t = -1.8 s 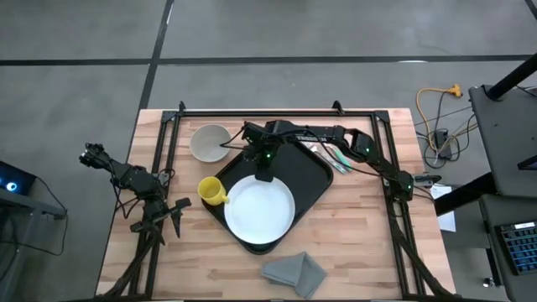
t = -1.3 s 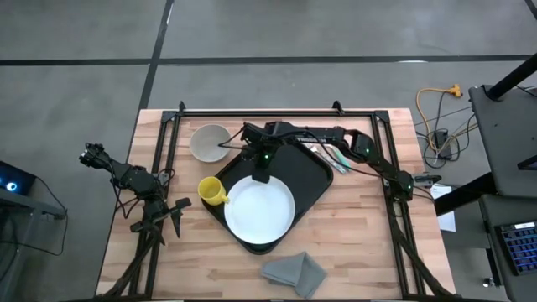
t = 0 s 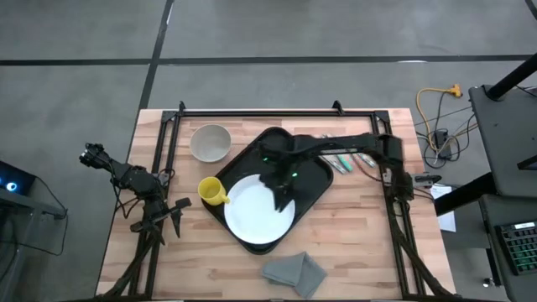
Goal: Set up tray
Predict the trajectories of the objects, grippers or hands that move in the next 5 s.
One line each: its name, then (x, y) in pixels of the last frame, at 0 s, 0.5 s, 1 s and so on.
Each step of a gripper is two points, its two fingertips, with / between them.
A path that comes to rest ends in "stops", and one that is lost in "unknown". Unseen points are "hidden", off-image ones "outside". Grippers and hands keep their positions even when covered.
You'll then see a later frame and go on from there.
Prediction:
robot's left gripper: (179, 238)/(166, 244) (179, 238)/(166, 244) (179, 238)/(166, 244) (179, 238)/(166, 244) (179, 238)/(166, 244) (177, 236)/(165, 243) (198, 196)/(192, 210) (200, 194)/(194, 208) (221, 190)/(217, 204) (239, 167)/(238, 181) (241, 155)/(242, 168)
robot's right gripper: (281, 213)/(278, 212) (309, 214)/(306, 212) (318, 210)/(315, 207) (318, 193)/(316, 190) (329, 191)/(328, 187) (334, 186)/(333, 182) (334, 184)/(333, 180) (341, 185)/(340, 181) (345, 188)/(344, 184) stops

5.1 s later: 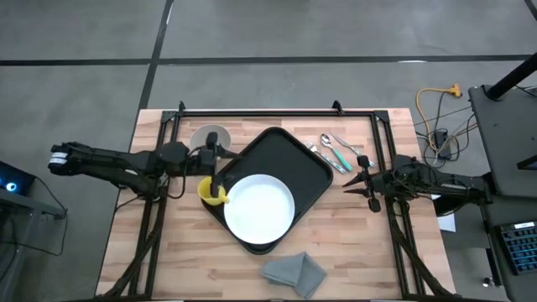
robot's left gripper: (241, 154)/(242, 167) (242, 151)/(244, 164) (241, 137)/(244, 148) (238, 131)/(243, 142) (236, 128)/(243, 137) (230, 131)/(237, 139) (230, 134)/(237, 142) (228, 137)/(235, 144) (225, 141)/(232, 148) (226, 147)/(230, 150) (230, 150)/(230, 150)

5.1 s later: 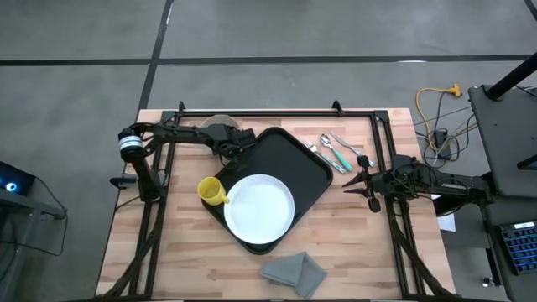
light grey bowl: (220, 134) (233, 134) (247, 149) (253, 159) (256, 168) (259, 179) (262, 190) (260, 204) (261, 205) stops
robot's left gripper: (232, 149)/(232, 149) (242, 153)/(242, 153) (254, 168)/(254, 168) (257, 180)/(257, 180) (258, 193)/(258, 193) (260, 199)/(260, 199) (261, 211)/(261, 211) (257, 223)/(257, 223) (257, 226)/(257, 226) stops

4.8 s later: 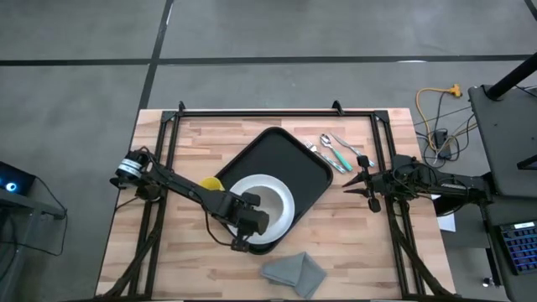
robot's left gripper: (255, 229)/(255, 229) (253, 229)/(252, 231) (253, 226)/(252, 232) (253, 226)/(252, 232) (258, 225)/(256, 231) (267, 221)/(264, 227) (254, 232)/(249, 238) (225, 218)/(221, 224) (209, 209)/(206, 215) (212, 211)/(208, 216) (222, 194)/(221, 200)

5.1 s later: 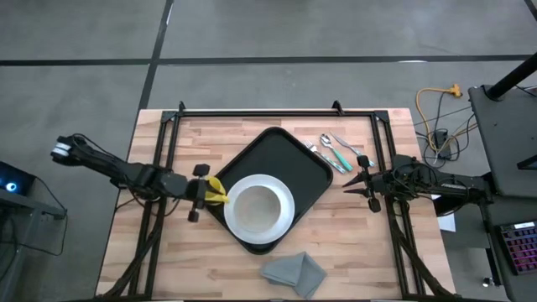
robot's left gripper: (223, 193)/(222, 199) (227, 186)/(227, 191) (231, 187)/(231, 192) (228, 204)/(226, 209) (227, 205)/(225, 210) (234, 203)/(232, 208) (235, 202)/(233, 207) (236, 196)/(234, 202) (236, 192)/(235, 197) (237, 192)/(235, 197) (237, 184)/(236, 189)

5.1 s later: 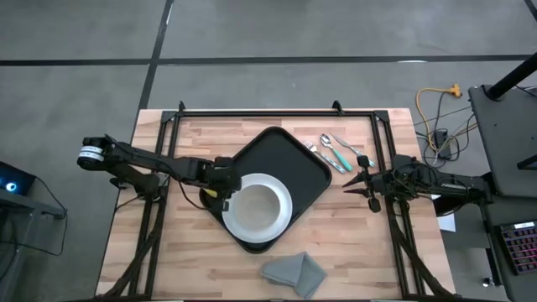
robot's left gripper: (237, 184)/(236, 189) (235, 172)/(236, 177) (241, 169)/(242, 175) (234, 167)/(235, 172) (226, 157)/(229, 162) (218, 159)/(221, 164) (216, 165)/(218, 170) (220, 168)/(222, 174) (222, 170)/(224, 175) (223, 177)/(224, 182) (229, 169)/(231, 174)

